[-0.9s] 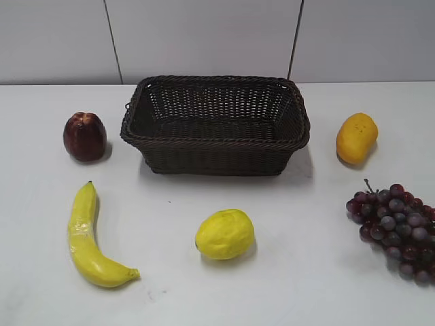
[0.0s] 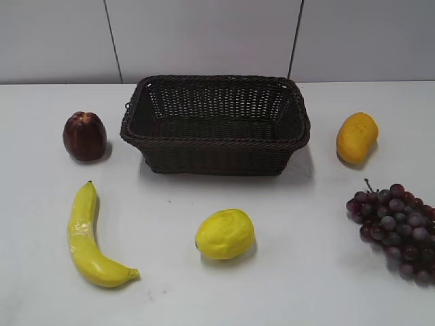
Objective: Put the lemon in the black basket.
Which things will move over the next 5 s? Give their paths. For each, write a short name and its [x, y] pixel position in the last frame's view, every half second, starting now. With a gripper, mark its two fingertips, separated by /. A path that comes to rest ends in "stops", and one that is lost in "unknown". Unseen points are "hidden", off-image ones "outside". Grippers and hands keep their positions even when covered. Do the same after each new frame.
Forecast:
yellow lemon: [225, 234] [225, 234] [225, 234] [225, 234] [225, 234] [224, 234] [218, 233] [216, 222] [220, 180] [221, 114] [222, 105]
robot's left gripper: outside outside outside [53, 121]/[79, 149] [168, 143]/[186, 178] [224, 178]/[249, 213] [233, 197]/[255, 233] [235, 209]/[255, 240] [230, 196]/[248, 226] [236, 59]/[255, 85] [235, 81]/[252, 102]

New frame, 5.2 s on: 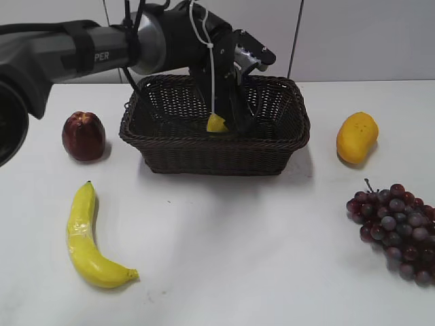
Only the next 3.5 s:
robot's left gripper: [236, 100]/[254, 120] [226, 90]/[248, 117] [138, 71]/[165, 89] [48, 109]/[81, 115] outside outside outside outside

